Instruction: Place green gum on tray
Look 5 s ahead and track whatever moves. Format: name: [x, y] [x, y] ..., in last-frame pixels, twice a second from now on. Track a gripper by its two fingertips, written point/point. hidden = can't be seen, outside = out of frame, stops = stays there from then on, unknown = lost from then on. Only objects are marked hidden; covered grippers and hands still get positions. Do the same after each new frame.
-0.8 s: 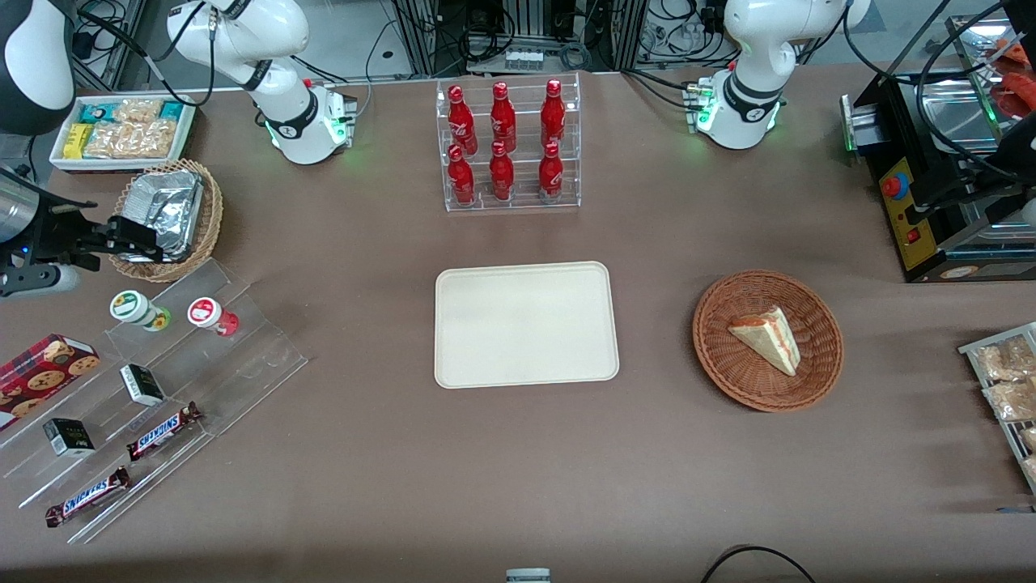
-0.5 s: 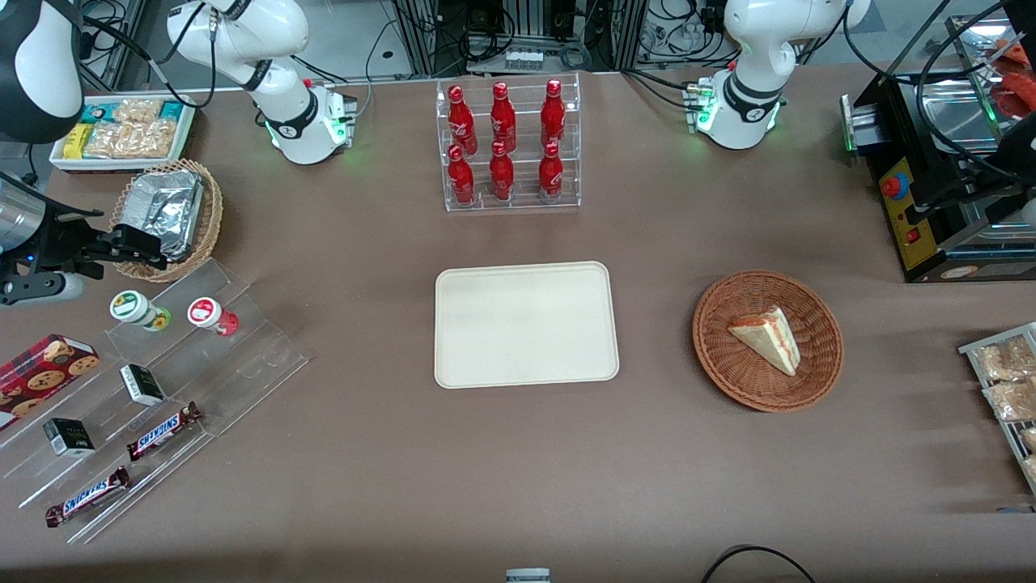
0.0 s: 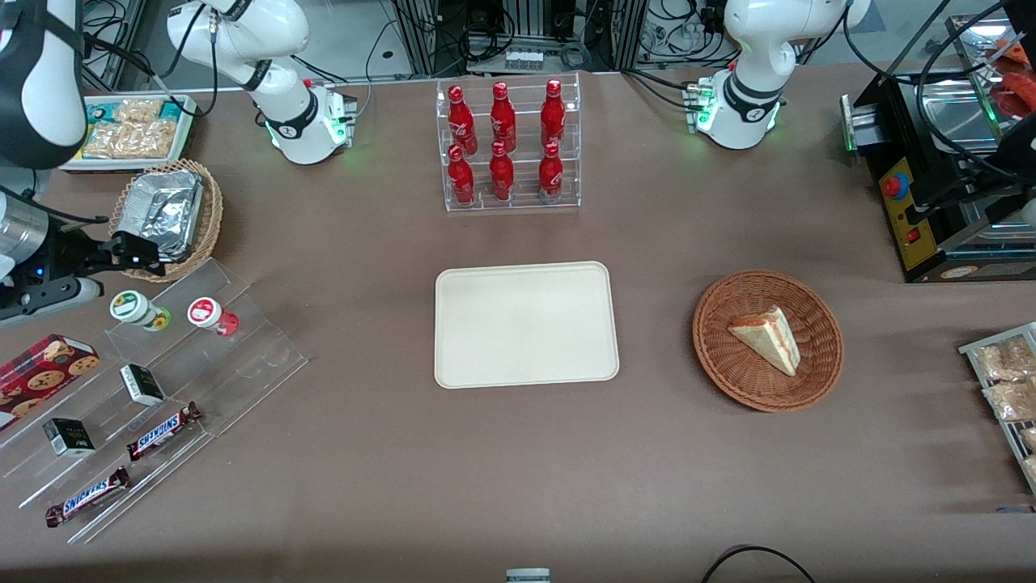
green gum container: [139, 311] [139, 311] [139, 311] [139, 311] [139, 311] [138, 311] [168, 311] [222, 310] [307, 306] hidden hidden
gripper: [106, 289]/[162, 272] [88, 318]/[138, 285] [85, 325]/[131, 290] [95, 324]/[139, 290] [107, 323]/[149, 290] [122, 319]/[147, 299] [119, 317]/[146, 295] [205, 313]/[233, 294] [292, 302]/[321, 289] [379, 302]/[410, 296] [450, 312]/[480, 310]

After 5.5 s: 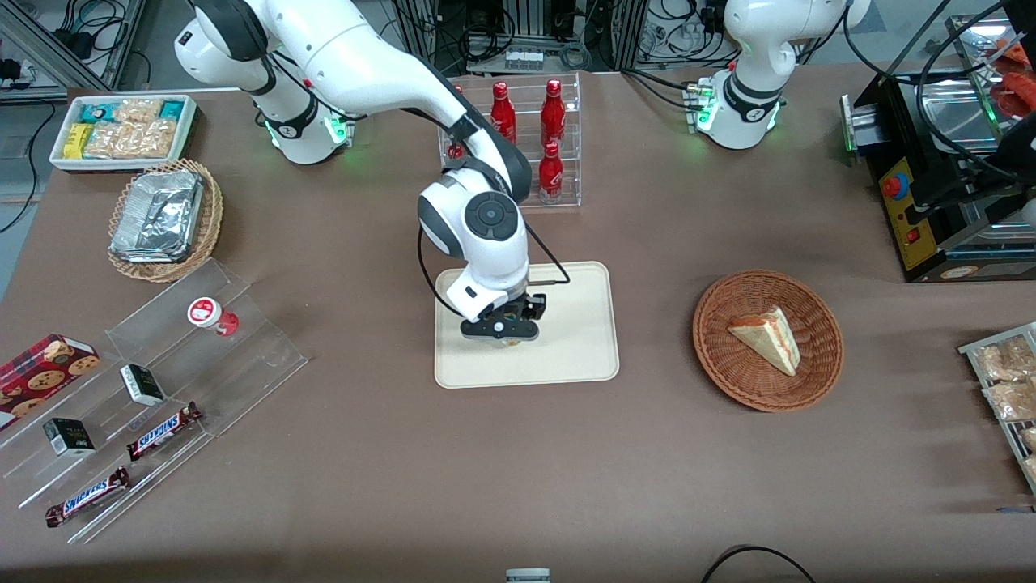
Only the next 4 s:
gripper: [496, 323]/[524, 324] [498, 325]/[526, 327] [501, 326]/[532, 327] [498, 328]/[541, 327] [486, 330]/[532, 325] [424, 339]/[472, 329] [360, 337]/[410, 327] [268, 328]/[321, 322] [176, 313]/[228, 311]

